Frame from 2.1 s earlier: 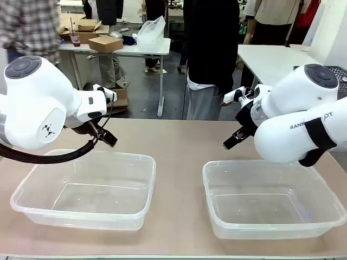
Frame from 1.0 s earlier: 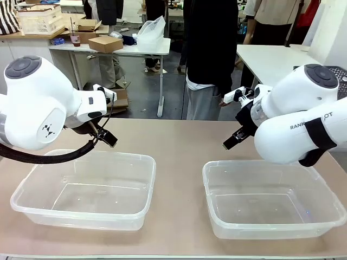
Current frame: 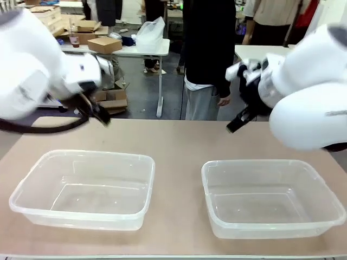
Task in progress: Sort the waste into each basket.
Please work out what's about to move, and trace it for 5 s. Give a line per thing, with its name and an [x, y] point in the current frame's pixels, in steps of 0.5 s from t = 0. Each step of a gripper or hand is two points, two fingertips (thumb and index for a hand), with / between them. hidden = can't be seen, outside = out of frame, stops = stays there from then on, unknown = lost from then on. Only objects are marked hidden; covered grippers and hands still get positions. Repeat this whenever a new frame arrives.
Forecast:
dark gray woven basket: hidden hidden hidden [322, 84] [304, 83] [286, 82] [282, 96] [285, 121] [286, 130] stops
crushed red can: hidden hidden hidden [311, 81] [292, 81] [272, 81] [265, 93] [266, 113] [268, 121] stops
crushed black can: hidden hidden hidden [327, 80] [308, 78] [289, 76] hidden hidden [281, 123] stops
crushed red can: hidden hidden hidden [320, 82] [301, 81] [282, 79] [282, 98] [293, 131] [292, 139] stops
clear plastic bottle: hidden hidden hidden [340, 81] [319, 79] [297, 76] [291, 91] [295, 118] [293, 124] stops
hand on the left: [218, 105]/[223, 106] [221, 100]/[228, 102] [225, 96]/[233, 98] [228, 92]/[237, 94] [240, 82]/[244, 92] [251, 72]/[250, 91] [273, 89]/[270, 106] [301, 123]/[298, 133] [223, 111]/[226, 116] [187, 101]/[189, 105] [200, 90]/[202, 97]
hand on the right: outside outside outside outside outside [293, 70]/[300, 69] outside outside outside [241, 113]/[242, 117] [273, 96]/[282, 100]
robot's left gripper: [111, 133]/[91, 120] [106, 101]/[81, 87] [109, 106]/[87, 95] [41, 44]/[42, 75] [37, 20]/[41, 61] [40, 24]/[42, 63] [38, 23]/[41, 63] [37, 23]/[40, 63] [37, 23]/[40, 63] [37, 23]/[40, 63] [32, 55]/[17, 82]
robot's right gripper: [246, 121]/[228, 134] [259, 126]/[236, 142] [263, 118]/[238, 127] outside outside outside outside outside outside outside [341, 85]/[343, 50]

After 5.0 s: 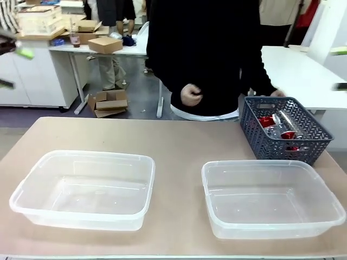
crushed red can: [268, 122] hidden hidden [279, 113] [274, 115] [276, 120] [278, 123] hidden hidden hidden [275, 125]
crushed black can: [281, 123] hidden hidden hidden [282, 131] [283, 133] [283, 133] [283, 132] [282, 132] [284, 132] [287, 132]
crushed red can: [291, 139] [288, 136] [286, 133] [286, 115] hidden hidden hidden hidden hidden hidden hidden
hand on the left: [200, 90]/[202, 97] [237, 93]/[239, 101] [274, 95]/[277, 106] [280, 117]/[281, 131] [268, 107]/[265, 121] [274, 108]/[273, 118] [277, 111]/[277, 119] [278, 116]/[276, 126] outside outside [272, 121]/[268, 130]
hand on the right: [273, 96]/[282, 100] [285, 112]/[294, 116] [297, 127]/[307, 133] [284, 112]/[289, 118] [270, 110]/[281, 123] [278, 113]/[286, 126] [282, 115]/[286, 127] [277, 116]/[280, 125] outside outside outside
robot's left gripper: [32, 55]/[17, 82] [20, 74]/outside [20, 74]/outside [18, 78]/outside [21, 72]/outside [48, 115]/[20, 128] [12, 164]/outside [15, 162]/outside [31, 190]/outside [36, 196]/[18, 196] [35, 194]/[29, 195]
robot's right gripper: [341, 85]/[343, 50] [227, 146]/[210, 123] [226, 148]/[210, 125] [189, 154]/[168, 132] [154, 172]/[125, 157] [158, 189]/[127, 177] [163, 190]/[132, 180] [164, 189]/[134, 177] [167, 200]/[138, 189] [162, 196]/[139, 188] [163, 198]/[146, 193]

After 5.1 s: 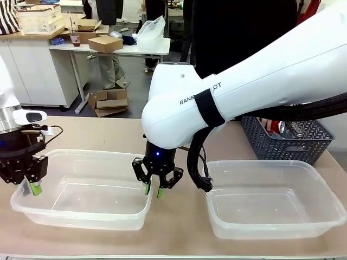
clear plastic bin: [87, 190] [88, 190] [83, 186] [70, 152] [60, 119] [83, 123] [156, 134] [187, 142] stops
crushed red can: [275, 125] [276, 125] [276, 126] [272, 116] [268, 109] [267, 117] [273, 115] hidden hidden hidden hidden
crushed red can: hidden [282, 119] [289, 118] [284, 119] [277, 120] [276, 123] [277, 122] [275, 131] [277, 131] [283, 132] [284, 134]
hand on the left: [272, 121]/[268, 130] [273, 124]/[267, 131] [277, 121]/[262, 127] [274, 109]/[262, 116] [271, 102]/[264, 109] [276, 112]/[270, 121] [273, 106]/[266, 113] outside [259, 93]/[254, 100] outside [259, 90]/[255, 99]
robot's left gripper: [33, 195]/[31, 195] [34, 195]/[33, 195] [27, 188]/[26, 189] outside outside outside [89, 129]/[87, 129] [123, 141]/[121, 141] [125, 142]/[123, 143] stops
robot's right gripper: [155, 196]/[153, 195] [153, 194]/[152, 194] [150, 192]/[148, 191] [141, 159]/[139, 158] [135, 132]/[133, 132] [148, 127]/[147, 127] [233, 134]/[231, 134] [252, 144]/[250, 144] [247, 144]/[245, 144] stops

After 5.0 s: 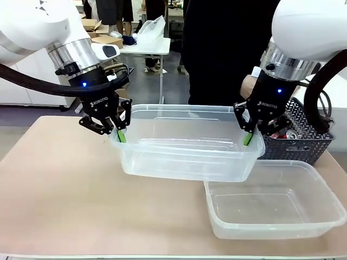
clear plastic bin: [188, 143] [188, 143] [188, 143] [188, 143] [188, 143] [188, 143] [188, 143] [188, 143] [188, 143] [188, 143] [189, 128]
crushed red can: hidden hidden hidden [162, 139] [162, 139] [161, 139] [159, 139] [158, 139] [157, 140] [157, 140] [158, 125]
crushed black can: hidden hidden hidden hidden hidden [197, 127] [200, 135] [202, 140] [205, 141] [206, 141] [208, 126]
crushed red can: [284, 134] [285, 133] [286, 132] [287, 131] [285, 131] [281, 125] [266, 91] [234, 88] [179, 133] [179, 133] [180, 119]
hand on the left: [259, 90]/[255, 99] [244, 83]/[240, 95] [229, 76]/[225, 90] [215, 74]/[211, 90] [205, 95]/[198, 108] [202, 107]/[194, 117] [232, 84]/[229, 92] [236, 73]/[236, 81] [200, 80]/[201, 90] [197, 90]/[202, 99] [167, 77]/[178, 101]
hand on the right: outside outside outside outside outside [282, 115]/[290, 125] [262, 82]/[270, 89] [250, 62]/[259, 68] outside [248, 77]/[244, 87] [244, 72]/[229, 100]

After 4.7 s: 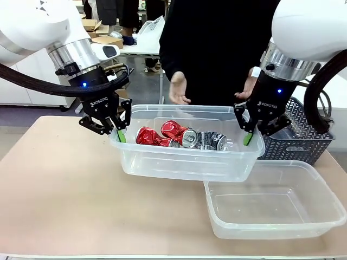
clear plastic bin: [188, 143] [190, 118] [191, 95] [192, 94] [192, 95] [192, 95] [192, 98] [192, 99] [191, 99] [190, 99] [186, 96]
crushed red can: [157, 140] [159, 115] [161, 95] [163, 95] [163, 96] [162, 96] [162, 98] [162, 99] [162, 99] [161, 99] [160, 95]
crushed black can: [206, 141] [209, 116] [208, 95] [208, 94] [208, 95] [208, 95] [209, 98] [208, 99] [208, 99] [206, 99] [202, 97]
crushed red can: [179, 133] [181, 110] [182, 89] [183, 89] [183, 89] [182, 89] [183, 92] [182, 93] [182, 93] [181, 93] [177, 91]
hand on the left: [181, 80]/[190, 101] [158, 74]/[170, 100] [152, 64]/[161, 88] [154, 66]/[161, 88] [155, 66]/[161, 88] [154, 66]/[160, 88] [155, 68]/[161, 89] [155, 68]/[161, 90] [155, 68]/[161, 90] [154, 69]/[160, 90] [150, 70]/[154, 88]
hand on the right: [251, 71]/[235, 95] [239, 73]/[224, 103] [235, 66]/[224, 92] [234, 67]/[224, 92] [234, 68]/[223, 92] [233, 68]/[223, 92] [233, 70]/[223, 96] [232, 70]/[222, 97] [232, 69]/[221, 97] [230, 70]/[220, 97] [223, 71]/[214, 94]
robot's left gripper: [125, 143]/[123, 144] [127, 132]/[126, 132] [138, 95]/[137, 95] [142, 97]/[141, 98] [142, 97]/[140, 98] [147, 94]/[135, 100] [150, 87]/[128, 97] [147, 77]/[121, 89] stops
robot's right gripper: [248, 145]/[246, 144] [247, 133]/[245, 133] [245, 93]/[243, 93] [240, 97]/[239, 97] [241, 96]/[239, 96] [248, 96]/[233, 93] [250, 90]/[234, 88] [260, 85]/[233, 82] stops

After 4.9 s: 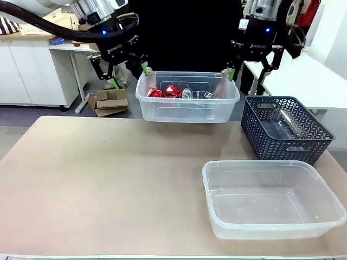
clear plastic bin: [188, 97] [181, 92] [136, 105] [82, 121] [49, 131] stops
crushed red can: [160, 96] [156, 91] [126, 101] [89, 114] [67, 121] hidden [67, 121] stops
crushed black can: [203, 97] [196, 93] [150, 108] [93, 129] [59, 141] stops
crushed red can: [178, 92] [174, 88] [138, 100] [94, 118] [68, 128] hidden [68, 128] stops
clear plastic bottle: [291, 123] [291, 123] [291, 123] [291, 123] [291, 123] [291, 123] [290, 124] [290, 126] [287, 126] [284, 126] [288, 127]
hand on the left: [151, 70]/[156, 89] [145, 66]/[147, 84] [121, 74]/[121, 93] [92, 85]/[91, 105] [75, 92]/[73, 113] outside outside [294, 128]/[288, 138] [293, 123]/[288, 131] [291, 118]/[288, 124] [274, 121]/[262, 128]
hand on the right: [224, 72]/[215, 94] [220, 68]/[211, 91] [211, 78]/[204, 96] [201, 91]/[196, 103] [202, 105]/[201, 112] [213, 114]/[215, 120] outside outside outside [277, 109]/[288, 120] [270, 107]/[282, 125]
robot's left gripper: [147, 76]/[121, 88] [122, 56]/[85, 70] [139, 112]/[104, 119] [129, 99]/[89, 106] [167, 167]/[131, 171] [226, 200]/[193, 200] [234, 187]/[201, 189] [225, 192]/[194, 194] [227, 198]/[195, 199] [211, 200]/[210, 200] [211, 199]/[205, 199]
robot's right gripper: [259, 84]/[231, 80] [303, 67]/[263, 66] outside/[323, 140] outside/[320, 131] outside/[336, 174] outside/[345, 172] outside/[342, 173] [334, 173]/[306, 173] [321, 179]/[295, 177] [318, 182]/[300, 182] [322, 192]/[317, 192]

